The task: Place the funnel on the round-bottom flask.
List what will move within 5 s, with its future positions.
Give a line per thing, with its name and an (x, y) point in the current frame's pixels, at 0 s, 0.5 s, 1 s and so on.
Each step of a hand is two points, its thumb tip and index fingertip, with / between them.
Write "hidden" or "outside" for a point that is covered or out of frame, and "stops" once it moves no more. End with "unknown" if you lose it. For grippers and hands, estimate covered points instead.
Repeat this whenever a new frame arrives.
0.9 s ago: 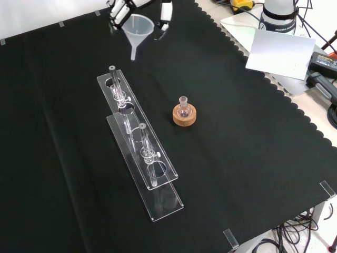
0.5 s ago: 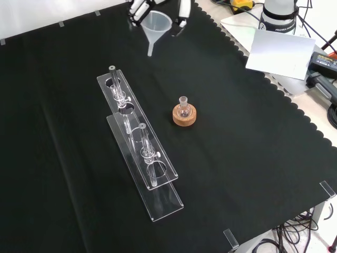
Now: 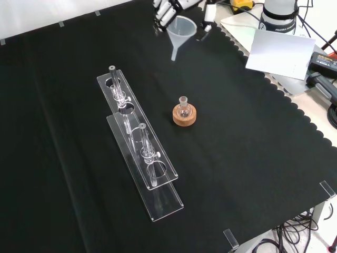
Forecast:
translucent plastic funnel: (180, 33) (186, 48) (193, 62) (191, 69) (187, 73) (184, 76) (185, 79) (186, 82) (186, 85) stops
white five-fingered robot hand: (200, 40)/(161, 31) (205, 54)/(168, 49) (210, 68)/(174, 67) (207, 74)/(172, 74) (203, 78)/(168, 78) (201, 81)/(166, 81) (201, 82)/(166, 84) (202, 85)/(168, 87) (203, 88)/(168, 91) (203, 90)/(168, 93) (203, 91)/(168, 94)

